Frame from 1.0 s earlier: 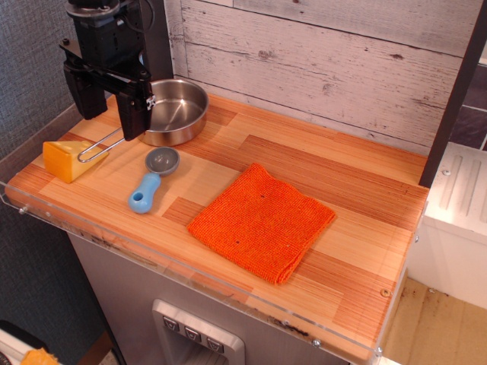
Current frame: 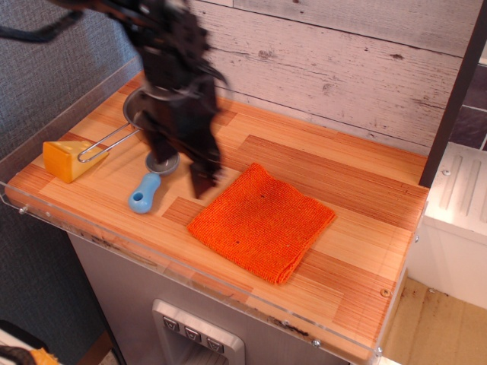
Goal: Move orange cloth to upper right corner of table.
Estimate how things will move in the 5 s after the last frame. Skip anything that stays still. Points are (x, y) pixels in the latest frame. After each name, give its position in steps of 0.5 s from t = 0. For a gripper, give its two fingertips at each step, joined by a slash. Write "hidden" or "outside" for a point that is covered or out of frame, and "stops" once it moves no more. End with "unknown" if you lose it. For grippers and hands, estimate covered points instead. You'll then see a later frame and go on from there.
orange cloth: (263, 224) (263, 224) (263, 224) (263, 224) (263, 224) (281, 203) (317, 169) (329, 160) (334, 157) stops
black robot gripper: (162, 160)/(201, 195) (193, 179)/(239, 209) (215, 193)/(260, 220) (237, 203)/(281, 231) (247, 214)/(291, 240) (266, 194)/(308, 217) (300, 161)/(344, 180) (312, 152)/(357, 168) (342, 118)/(393, 134) (312, 80)/(368, 101) (235, 109)/(289, 134)

